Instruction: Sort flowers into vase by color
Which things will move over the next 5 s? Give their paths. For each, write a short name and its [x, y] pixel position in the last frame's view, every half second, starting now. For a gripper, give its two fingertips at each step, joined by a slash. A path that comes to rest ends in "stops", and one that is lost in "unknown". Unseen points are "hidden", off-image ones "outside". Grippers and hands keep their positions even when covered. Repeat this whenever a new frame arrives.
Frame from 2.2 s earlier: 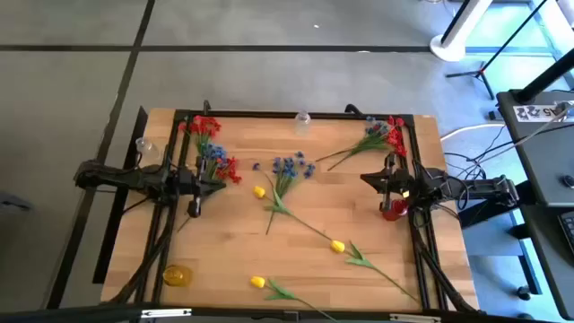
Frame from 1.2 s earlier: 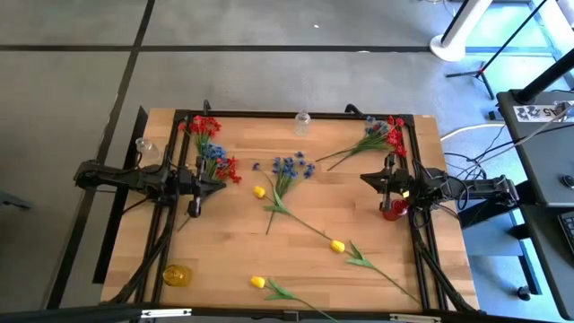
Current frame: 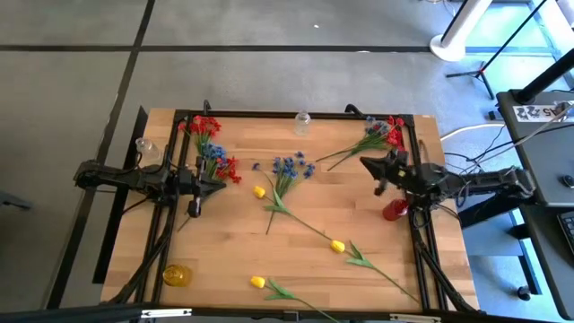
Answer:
red flower bunch: [378, 141] [378, 141] [378, 141] [377, 140] [375, 139] [373, 137] [371, 136] [368, 136] [367, 136] [367, 136] [365, 129]
robot's right gripper: [357, 159]/[357, 159] [331, 145]/[340, 145] [335, 147]/[345, 154] [343, 144]/[348, 150] [348, 146]/[349, 147] [347, 141]/[352, 148] [345, 145]/[346, 147] [344, 147]/[348, 151] [346, 148]/[350, 152] [345, 148]/[349, 152] [346, 147]/[347, 148]

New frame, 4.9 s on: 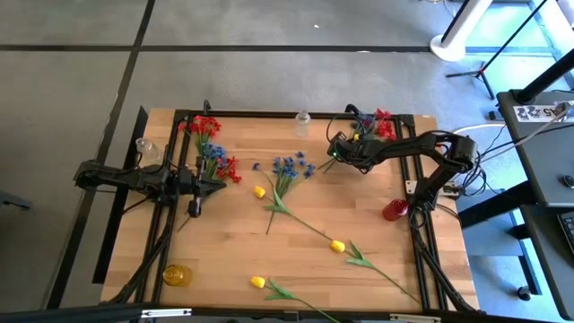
red flower bunch: [368, 136] [352, 101] [313, 52] [306, 54] [300, 55] [298, 57] [290, 62] [290, 66] [289, 75] [289, 84] [289, 86]
robot's left gripper: [226, 186]/[226, 186] [226, 186]/[226, 186] [226, 186]/[226, 186] [226, 186]/[226, 186] [226, 186]/[226, 186] [226, 186]/[226, 186] [222, 183]/[222, 183] [221, 186]/[221, 186] [226, 188]/[226, 188] [226, 174]/[226, 174] [225, 181]/[225, 181]
robot's right gripper: [346, 148]/[349, 150] [335, 127]/[335, 127] [310, 91]/[310, 91] [304, 85]/[304, 84] [301, 88]/[301, 88] [300, 90]/[301, 89] [299, 95]/[299, 95] [299, 96]/[300, 96] [298, 110]/[305, 104] [306, 111]/[317, 98] [299, 140]/[309, 123]

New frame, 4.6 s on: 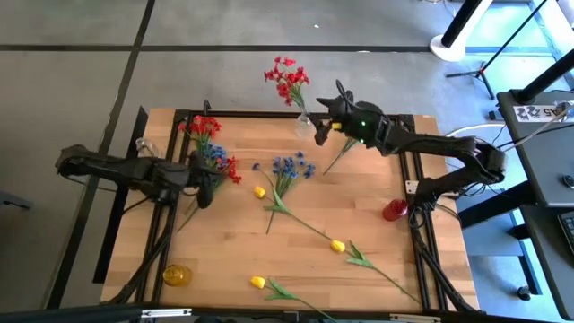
red flower bunch: [217, 181] [217, 181] [217, 181] [216, 182] [225, 181] [262, 177] [286, 179] [293, 185] [302, 174] [331, 144] [329, 115]
blue flower bunch: [209, 167] [209, 167] [209, 167] [208, 167] [209, 168] [236, 173] [254, 178] stops
robot's left gripper: [226, 177]/[226, 177] [224, 185]/[224, 185] [216, 191]/[216, 192] [208, 188]/[213, 192] [217, 190]/[217, 190] [274, 180]/[274, 180] [291, 195]/[291, 195] [297, 196]/[297, 196] [290, 188]/[291, 195] [263, 188]/[266, 196] [263, 191]/[266, 198]
robot's right gripper: [305, 115]/[316, 101] [301, 145]/[311, 128] [308, 163]/[317, 147] [309, 168]/[316, 151] [310, 170]/[317, 153] [305, 192]/[306, 173] [300, 188]/[300, 170] [290, 194]/[290, 178] [294, 183]/[294, 182] [327, 135]/[328, 135] [328, 93]/[329, 93]

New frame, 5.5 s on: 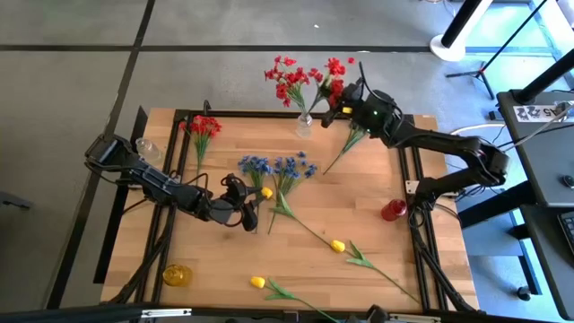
red flower bunch: [326, 86] [326, 85] [324, 83] [312, 85] [309, 91] stops
robot's left gripper: [262, 189]/[266, 196] [262, 189]/[266, 197] [262, 190]/[266, 197] [262, 181]/[266, 188] [254, 168]/[258, 175] [231, 158]/[237, 161] [227, 156]/[233, 159] [217, 155]/[224, 157] [200, 149]/[208, 149] [197, 149]/[205, 149] [200, 149]/[202, 149]
robot's right gripper: [320, 87]/[321, 87] [322, 81]/[322, 81] [318, 87]/[318, 87] [312, 95]/[312, 95] [307, 103]/[313, 98] [311, 101]/[324, 89] [308, 106]/[321, 92] [310, 122]/[321, 107] [305, 162]/[314, 141] [310, 172]/[319, 151] [314, 175]/[322, 154]

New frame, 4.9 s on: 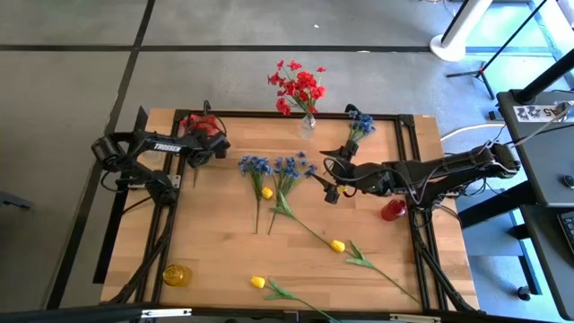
red flower bunch: [200, 135] [231, 151] [261, 167] [283, 170] [298, 165] [310, 152] [317, 125] [324, 98] [319, 87] [313, 92] [310, 98]
robot's left gripper: [197, 148]/[201, 148] [236, 138]/[236, 138] [266, 181]/[266, 182] [282, 185]/[282, 186] [284, 186]/[284, 190] [269, 201]/[269, 207] [267, 204]/[267, 209] [270, 185]/[271, 189] [270, 183]/[271, 187] [265, 190]/[265, 194] [248, 188]/[249, 192]
robot's right gripper: [312, 174]/[320, 153] [308, 182]/[314, 161] [275, 194]/[278, 171] [268, 200]/[269, 182] [273, 189]/[274, 187] [313, 139]/[313, 138] [322, 97]/[323, 97] [316, 98]/[316, 98] [309, 103]/[310, 103] [306, 113]/[310, 109] [307, 107]/[318, 96]

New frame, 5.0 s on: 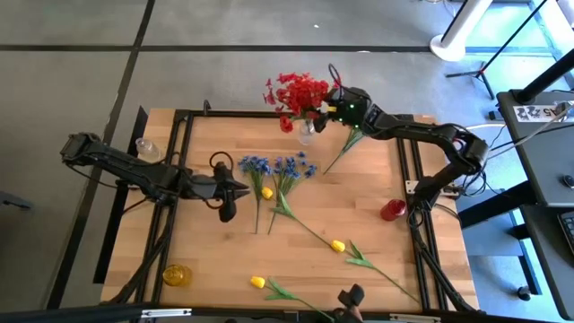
blue flower bunch: [256, 180] [256, 180] [256, 180] [256, 180] [260, 175] [261, 167] [223, 212] [189, 237] [153, 250] [141, 274] [148, 286]
robot's left gripper: [248, 188]/[249, 192] [244, 191]/[246, 194] [254, 180]/[260, 183] [253, 180]/[261, 183] [264, 179]/[265, 179] [254, 170]/[254, 170] [217, 213]/[217, 213] [188, 232]/[187, 233] [153, 244]/[152, 245] [141, 270]/[140, 270] [152, 284]/[152, 285]
robot's right gripper: [307, 107]/[318, 96] [316, 108]/[328, 94] [326, 127]/[339, 112] [325, 137]/[337, 120] [325, 138]/[337, 121] [322, 146]/[332, 128] [318, 146]/[325, 127] [304, 146]/[313, 129] [292, 150]/[300, 135] [290, 166]/[301, 150] [288, 170]/[298, 156]

